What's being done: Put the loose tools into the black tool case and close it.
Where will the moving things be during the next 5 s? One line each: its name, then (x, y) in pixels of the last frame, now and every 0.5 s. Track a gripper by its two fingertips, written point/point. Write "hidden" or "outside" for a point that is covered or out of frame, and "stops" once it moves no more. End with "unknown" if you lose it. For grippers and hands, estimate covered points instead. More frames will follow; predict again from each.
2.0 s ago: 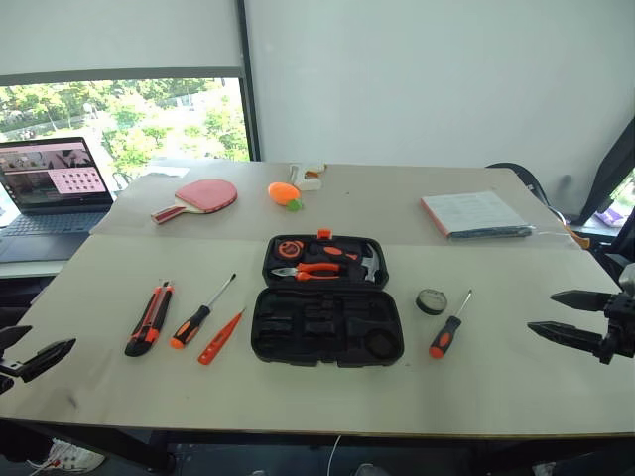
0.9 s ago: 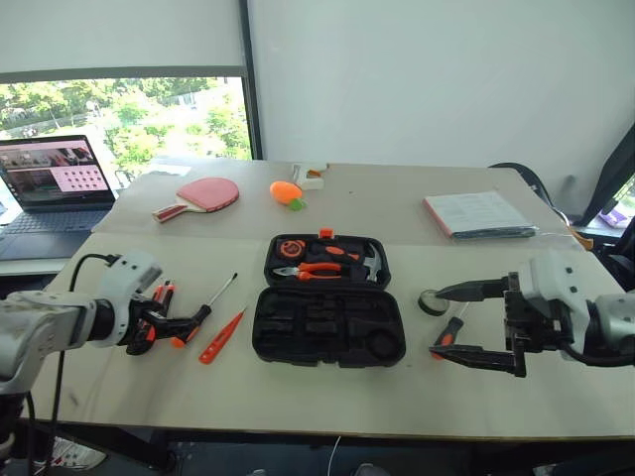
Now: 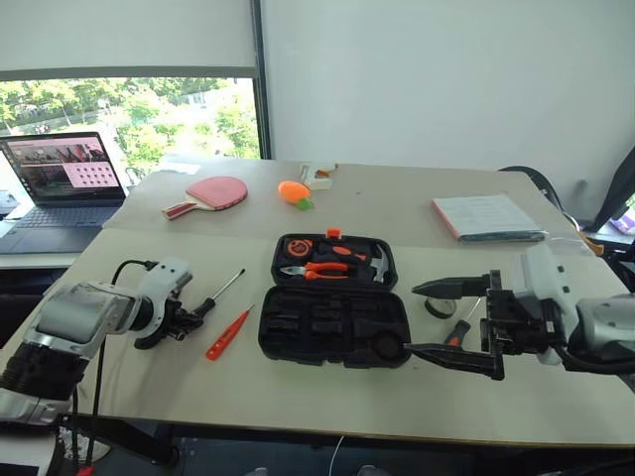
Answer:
black and orange screwdriver: (207, 306) (294, 233) (326, 295) (326, 298) (325, 296) (325, 296) (329, 297) (330, 298) (330, 298) (325, 298) (320, 298)
left gripper: (192, 316)/(202, 322) (272, 239)/(279, 250) (295, 293)/(301, 300) (300, 294)/(303, 304) (312, 282)/(315, 290) (324, 289)/(326, 295) (326, 294)/(328, 299) (329, 270)/(329, 284) (334, 235)/(330, 266) (332, 236)/(327, 276) (330, 237)/(324, 286)
right gripper: (411, 290)/(403, 346) (423, 298)/(412, 351) (435, 303)/(415, 354) (435, 303)/(415, 351) (435, 298)/(414, 346) (435, 297)/(415, 344) (436, 298)/(415, 343) (483, 316)/(454, 350) (535, 336)/(499, 352) (489, 332)/(468, 342) (443, 328)/(438, 332)

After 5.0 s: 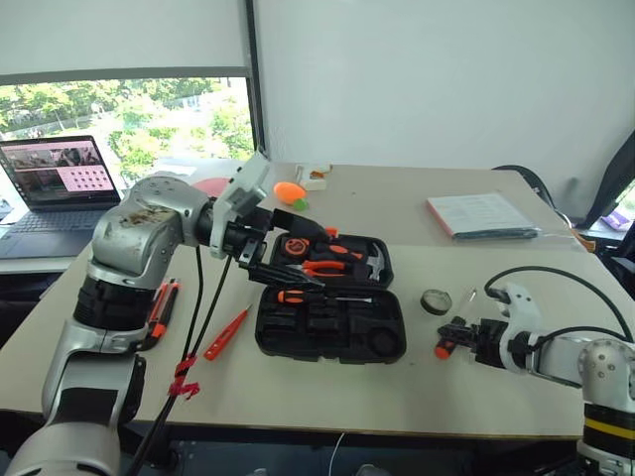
black and orange screwdriver: (454, 327) (426, 318) (375, 301) (353, 301) (353, 304) (354, 307) (352, 308) (347, 307) (341, 308) (339, 308) (345, 308)
roll of black tape: (436, 301) (404, 294) (396, 292) hidden hidden hidden hidden hidden hidden hidden hidden
left gripper: (330, 237)/(324, 286) (316, 243)/(310, 290) (279, 256)/(274, 303) (260, 266)/(253, 312) (260, 264)/(254, 309) (261, 262)/(256, 307) (261, 260)/(256, 306) (261, 259)/(257, 305) (262, 259)/(258, 305) (239, 274)/(241, 318) (183, 311)/(199, 348)
right gripper: (443, 328)/(438, 332) (426, 319)/(422, 326) (378, 299)/(374, 307) (356, 299)/(351, 308) (357, 299)/(353, 308) (359, 300)/(355, 308) (355, 301)/(351, 308) (348, 304)/(344, 310) (343, 303)/(339, 309) (347, 298)/(344, 313) (364, 287)/(364, 324)

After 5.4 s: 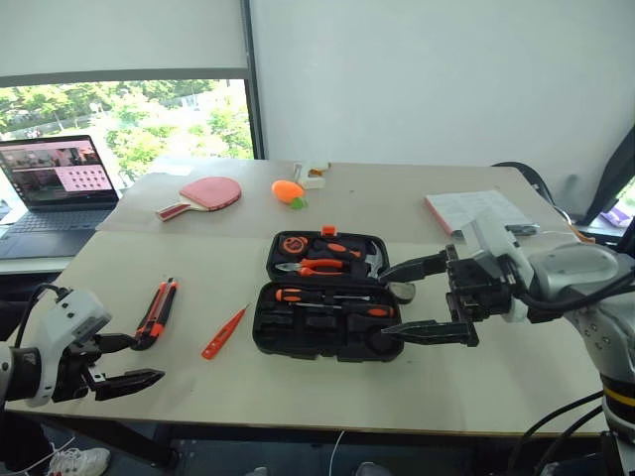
orange voltage tester pen: (224, 333) (228, 332) (228, 332) (228, 334) (228, 335) (259, 316) (289, 297) (305, 306) (305, 314) stops
left gripper: (138, 341)/(165, 373) (182, 324)/(204, 349) (224, 317)/(239, 334) (229, 323)/(241, 337) (229, 326)/(236, 335) (258, 309)/(263, 318) (287, 292)/(290, 301) (300, 301)/(302, 311) (299, 310)/(301, 320) stops
right gripper: (378, 278)/(380, 332) (371, 281)/(369, 339) (364, 286)/(356, 346) (368, 280)/(356, 338) (372, 276)/(357, 333) (382, 289)/(368, 345) (391, 302)/(380, 357) (394, 310)/(382, 363) (395, 309)/(380, 361) (394, 304)/(379, 355) (393, 301)/(378, 352)

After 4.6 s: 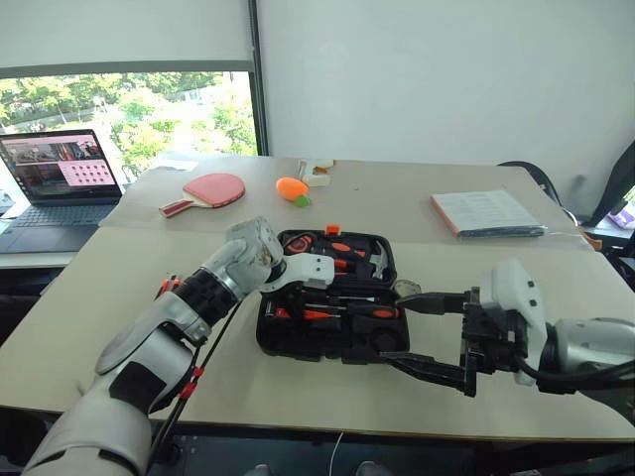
left gripper: (298, 310)/(300, 320) (296, 310)/(299, 320) (287, 309)/(292, 326) (289, 296)/(291, 305) (292, 303)/(294, 310) (296, 307)/(298, 314) (299, 307)/(301, 314) (300, 303)/(302, 310) (173, 300)/(189, 318) (162, 295)/(171, 301) (167, 292)/(189, 308)
right gripper: (394, 302)/(379, 354) (393, 300)/(378, 352) (391, 302)/(376, 354) (391, 303)/(376, 354) (391, 303)/(375, 353) (391, 304)/(375, 354) (391, 305)/(375, 355) (389, 302)/(373, 353) (381, 283)/(372, 332) (358, 280)/(355, 330) (340, 285)/(333, 338)

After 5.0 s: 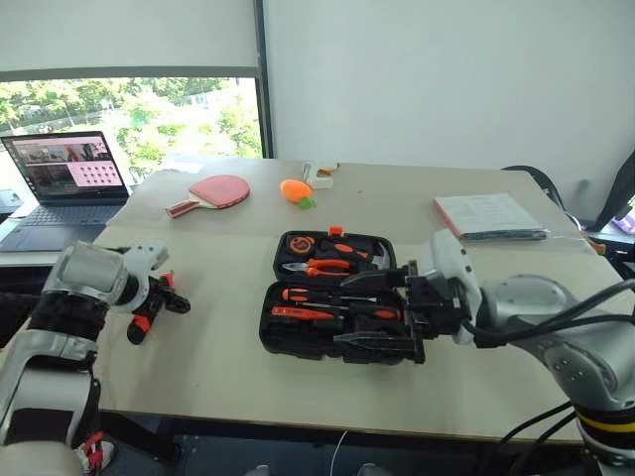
orange and black utility knife: (152, 307) (169, 309) (182, 300) (309, 297) (308, 332) (313, 336) (312, 335) (313, 336) stops
left gripper: (167, 292)/(189, 308) (180, 296)/(192, 305) (190, 293)/(198, 299) (306, 293)/(310, 306) (302, 327)/(306, 343) (307, 331)/(311, 349) (308, 311)/(312, 324) (303, 317)/(306, 324) (305, 322)/(308, 329) (311, 320)/(313, 327) (314, 319)/(316, 326)
right gripper: (340, 285)/(333, 338) (344, 286)/(335, 336) (346, 287)/(338, 337) (360, 297)/(350, 347) (375, 310)/(366, 361) (381, 306)/(366, 355) stops

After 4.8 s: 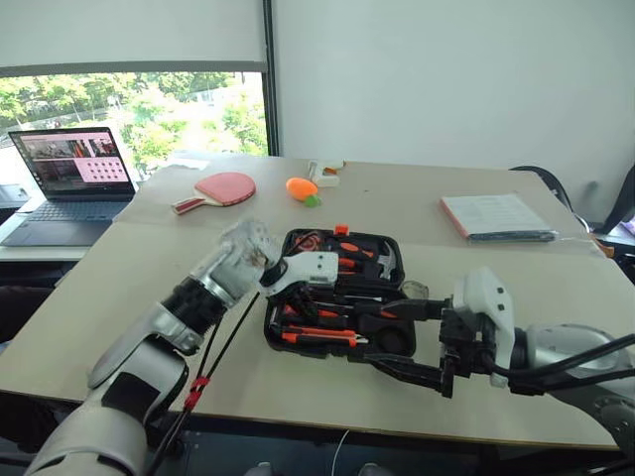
roll of black tape: (414, 294) (412, 294) (415, 294) (414, 293) (407, 291) (405, 291) (409, 287) (419, 289) (385, 331) (388, 336) (391, 340)
left gripper: (314, 313)/(316, 320) (315, 327)/(317, 335) (319, 337)/(321, 345) (311, 269)/(315, 293) (301, 234)/(302, 271) (296, 229)/(295, 274) (296, 224)/(295, 272) (303, 230)/(302, 277) (307, 243)/(304, 291) (302, 243)/(300, 291) (298, 243)/(297, 291)
right gripper: (380, 307)/(363, 356) (381, 307)/(364, 355) (382, 312)/(365, 359) (477, 312)/(450, 347) (485, 284)/(463, 319) (432, 270)/(419, 302) (414, 275)/(406, 297) (421, 282)/(415, 299) (386, 334)/(381, 351) (388, 316)/(390, 347) (391, 297)/(399, 343)

